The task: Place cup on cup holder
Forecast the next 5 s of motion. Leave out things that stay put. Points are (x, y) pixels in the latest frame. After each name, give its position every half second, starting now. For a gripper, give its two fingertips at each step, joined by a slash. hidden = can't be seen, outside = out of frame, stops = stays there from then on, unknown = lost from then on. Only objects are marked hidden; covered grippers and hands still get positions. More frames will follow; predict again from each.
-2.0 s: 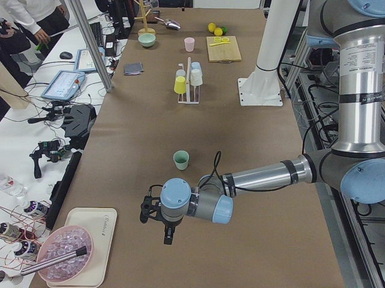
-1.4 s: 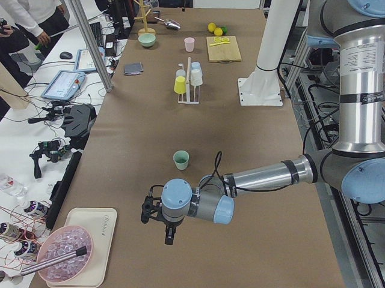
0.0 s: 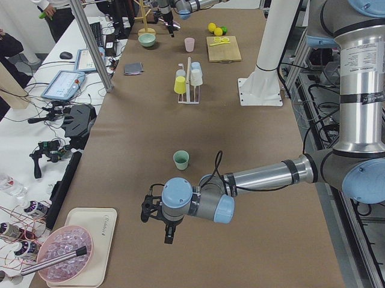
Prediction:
robot's left gripper: (169, 237)/(173, 215) (168, 237)/(172, 214) (165, 235)/(170, 212) (170, 238)/(174, 215) (167, 224)/(169, 201) (152, 198)/(151, 178) (137, 183)/(136, 165) (128, 173)/(127, 157) (131, 161)/(129, 146) (148, 150)/(145, 136) (163, 160)/(162, 147)
robot's right gripper: (173, 36)/(173, 30) (175, 43)/(176, 37) (178, 48)/(178, 42) (180, 48)/(179, 42) (182, 47)/(181, 41) (184, 47)/(183, 41) (185, 48)/(185, 42) (187, 49)/(186, 43) (189, 49)/(188, 44) stops

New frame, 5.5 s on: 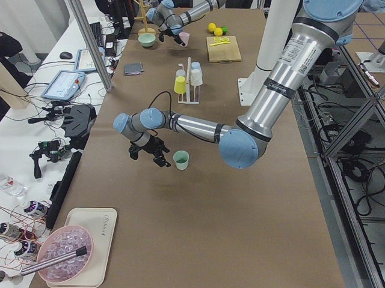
green cup: (181, 160) (181, 160) (181, 160) (181, 159) (182, 158) (182, 156) (172, 150) (157, 139) (136, 123) (116, 107) (125, 89)
pink cup: (184, 40) (177, 37) (172, 36) (168, 34) (163, 30) (159, 26) (160, 32) (164, 40) (170, 48) (176, 56) (179, 61)
robot's left gripper: (170, 166)/(169, 153) (171, 167)/(171, 153) (175, 166)/(174, 153) (180, 170)/(179, 157) (182, 168)/(182, 158) (183, 165)/(182, 155) (172, 158)/(170, 149) (151, 150)/(150, 139) (125, 137)/(125, 125) (110, 113)/(112, 101) (122, 96)/(127, 84)
robot's right gripper: (185, 46)/(185, 42) (179, 42)/(177, 40) (172, 42)/(170, 44) (168, 36)/(166, 42) (162, 25)/(159, 34) (159, 19)/(152, 26) (163, 28)/(154, 31) (170, 40)/(160, 41) (177, 48)/(167, 49) (183, 54)/(173, 55) (184, 55)/(175, 57)

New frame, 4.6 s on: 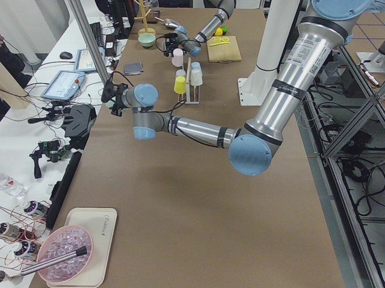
green cup: (112, 103) (129, 85) (146, 67) (164, 65) (186, 67) (187, 67) (188, 68) (188, 68) (189, 70) (189, 71) (191, 75)
pink cup: (177, 58) (179, 62) (180, 67) stops
robot's left gripper: (111, 110)/(113, 97) (125, 92)/(130, 80) (141, 72)/(149, 62) (165, 71)/(174, 62) (183, 69)/(190, 61) (185, 69)/(192, 61) (184, 72)/(190, 64) stops
robot's right gripper: (183, 54)/(173, 56) (185, 55)/(175, 57) (185, 53)/(171, 55) (179, 47)/(165, 49) (166, 35)/(154, 42) (154, 28)/(149, 41) (150, 33)/(154, 44) (162, 46)/(171, 49) (176, 51)/(184, 49) (184, 46)/(186, 41) (183, 39)/(183, 33)

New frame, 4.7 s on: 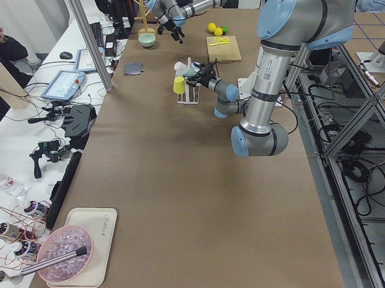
green cup: (189, 72) (193, 79) (196, 84) stops
robot's left gripper: (183, 74)/(193, 64) (183, 74)/(193, 64) (174, 68)/(184, 57) (152, 67)/(162, 56) (120, 92)/(128, 81) (108, 149)/(114, 134) (118, 185)/(123, 168) (141, 219)/(148, 198) (176, 234)/(180, 212) (183, 229)/(184, 207) (183, 228)/(184, 206)
robot's right gripper: (182, 42)/(184, 37) (187, 36)/(186, 32) (191, 33)/(189, 29) (190, 27)/(188, 22) (187, 19)/(186, 14) (184, 15)/(184, 9) (180, 15)/(181, 9) (181, 16)/(182, 11) stops

